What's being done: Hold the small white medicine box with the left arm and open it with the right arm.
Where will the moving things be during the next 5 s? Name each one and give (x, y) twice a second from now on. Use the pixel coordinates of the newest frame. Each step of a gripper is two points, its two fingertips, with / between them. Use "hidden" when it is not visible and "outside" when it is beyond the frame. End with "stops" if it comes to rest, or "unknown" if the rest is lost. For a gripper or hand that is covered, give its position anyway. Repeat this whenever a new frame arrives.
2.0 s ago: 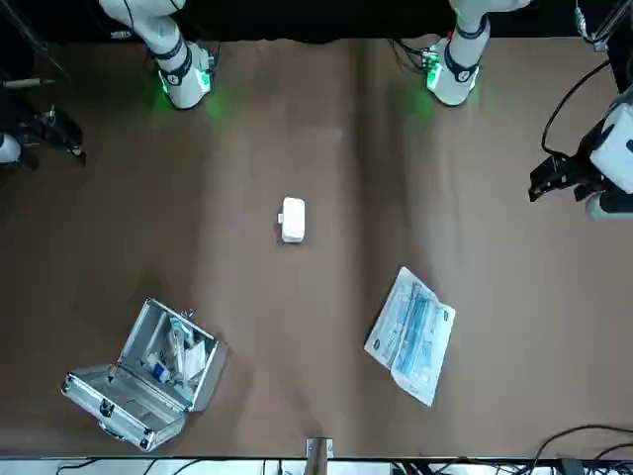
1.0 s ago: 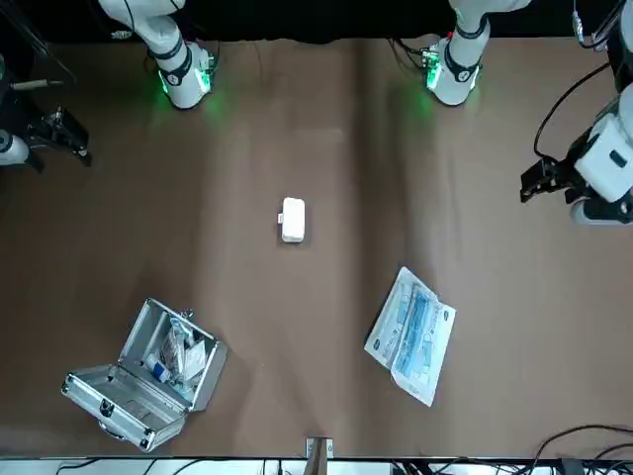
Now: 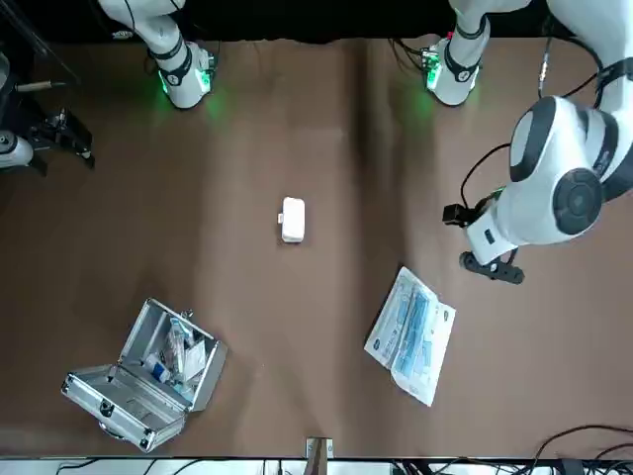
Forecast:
left gripper: (94, 162)/(91, 167) (94, 162)/(91, 167) (94, 162)/(91, 167) (94, 162)/(91, 167) (94, 162)/(91, 167) (95, 163)/(92, 168) (116, 173)/(113, 178) (165, 195)/(164, 200) (203, 209)/(202, 214) (237, 221)/(236, 225) (251, 225)/(250, 230)
right gripper: (445, 223)/(483, 235) (418, 209)/(449, 229) (397, 212)/(423, 238) (379, 224)/(401, 256) (362, 227)/(375, 267) (349, 226)/(351, 269) (339, 223)/(331, 264) (332, 220)/(317, 253) (324, 220)/(309, 252) (315, 220)/(302, 253) (311, 214)/(299, 246)

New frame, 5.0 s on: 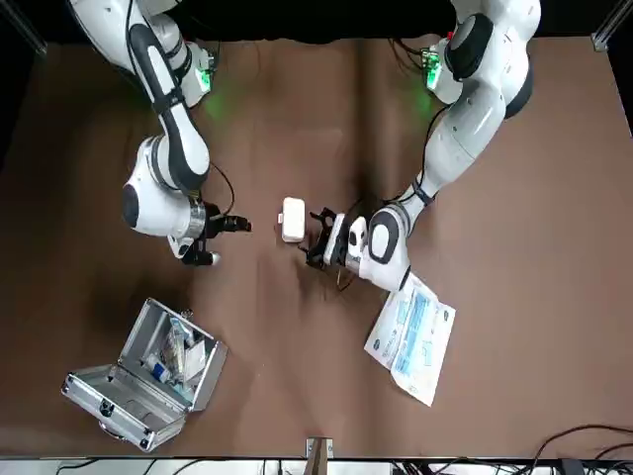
left gripper: (251, 225)/(250, 230) (263, 222)/(262, 226) (269, 220)/(269, 224) (274, 219)/(274, 223) (278, 218)/(278, 222) (282, 217)/(282, 221) (283, 214)/(283, 218) (286, 211)/(286, 215) (289, 209)/(289, 213) (295, 205)/(295, 209) (300, 203)/(300, 207)
right gripper: (311, 214)/(299, 246) (307, 213)/(296, 244) (303, 213)/(293, 243) (300, 216)/(293, 242) (300, 222)/(294, 241) (300, 228)/(296, 240) stops

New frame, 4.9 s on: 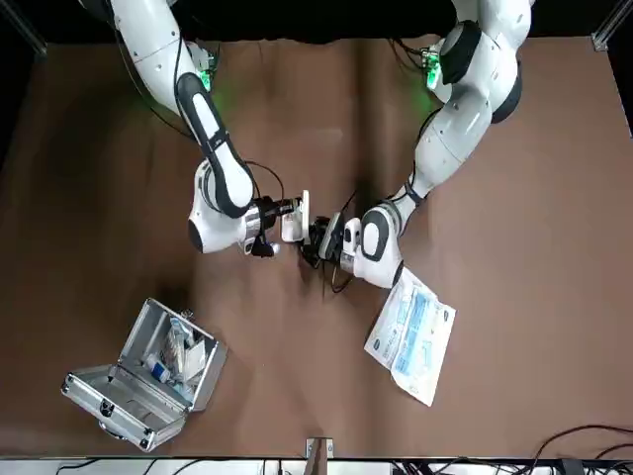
left gripper: (300, 203)/(300, 207) (300, 205)/(300, 209) (302, 206)/(302, 210) (308, 208)/(308, 211) (312, 210)/(312, 214) (316, 212)/(316, 216) (318, 213)/(318, 217) (310, 217)/(310, 221) (279, 223)/(279, 228) (238, 221)/(238, 226) (195, 212)/(195, 218)
right gripper: (300, 228)/(296, 240) (300, 227)/(296, 241) (309, 227)/(300, 252) (332, 236)/(321, 273) (355, 242)/(347, 283) (374, 241)/(369, 286) (396, 242)/(395, 290) (424, 245)/(430, 295) (439, 249)/(456, 293) (453, 252)/(478, 286) (471, 254)/(502, 278)

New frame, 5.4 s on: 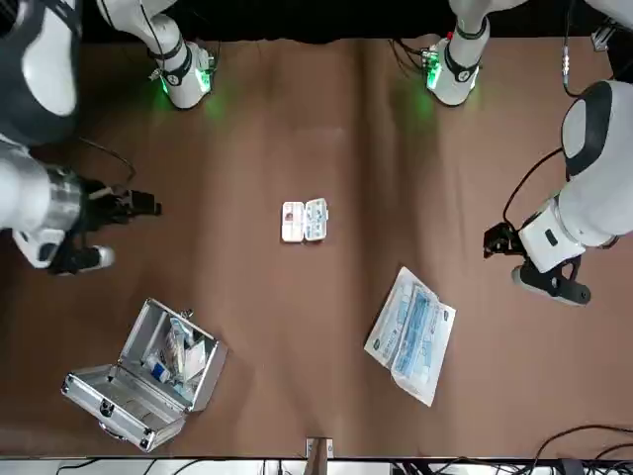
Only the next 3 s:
left gripper: (161, 206)/(161, 212) (133, 196)/(133, 202) (102, 171)/(102, 178) (86, 150)/(84, 156) (80, 143)/(77, 149) (70, 148)/(67, 154) (59, 154)/(56, 161)
right gripper: (486, 256)/(521, 272) (496, 245)/(539, 246) (510, 221)/(555, 221) (533, 212)/(578, 208) (532, 209)/(578, 206) (532, 205)/(578, 203) (534, 202)/(580, 200)

